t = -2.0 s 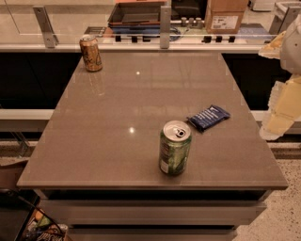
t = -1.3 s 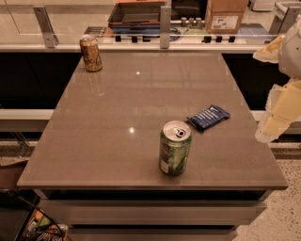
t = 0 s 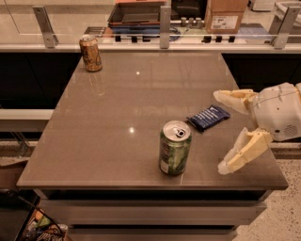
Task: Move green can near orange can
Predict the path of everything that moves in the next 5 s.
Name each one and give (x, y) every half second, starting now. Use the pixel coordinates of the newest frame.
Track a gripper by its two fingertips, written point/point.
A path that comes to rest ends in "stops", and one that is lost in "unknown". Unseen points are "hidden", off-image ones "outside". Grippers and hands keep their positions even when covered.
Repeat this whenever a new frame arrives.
green can: (175, 148) (175, 148) (175, 148) (175, 148) (174, 148) (173, 149) (172, 150) (172, 145) (174, 129) (175, 108) (171, 89)
robot gripper: (214, 94)/(220, 170) (199, 100)/(206, 175) (187, 107)/(194, 176) (177, 112)/(184, 177) (172, 118)/(176, 171) (168, 124)/(170, 161) (167, 127)/(167, 159) (167, 122)/(167, 153) (171, 106)/(169, 135) (173, 87)/(169, 113) (168, 70)/(162, 91)

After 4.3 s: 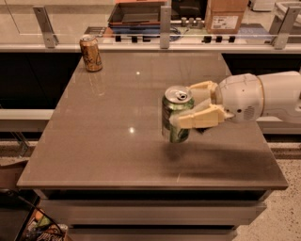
green can: (177, 114) (172, 95) (168, 76) (160, 60) (146, 52) (136, 51) (129, 53) (124, 54) (117, 54) (112, 55) (111, 56)
robot gripper: (175, 93)/(171, 120) (170, 76)/(165, 99) (164, 59)/(158, 77) (155, 45)/(150, 60) (142, 38)/(136, 51) (132, 38)/(126, 50) (126, 40)/(120, 52) (120, 41)/(115, 53) (113, 42)/(108, 54) (108, 43)/(103, 55) (107, 44)/(102, 55)

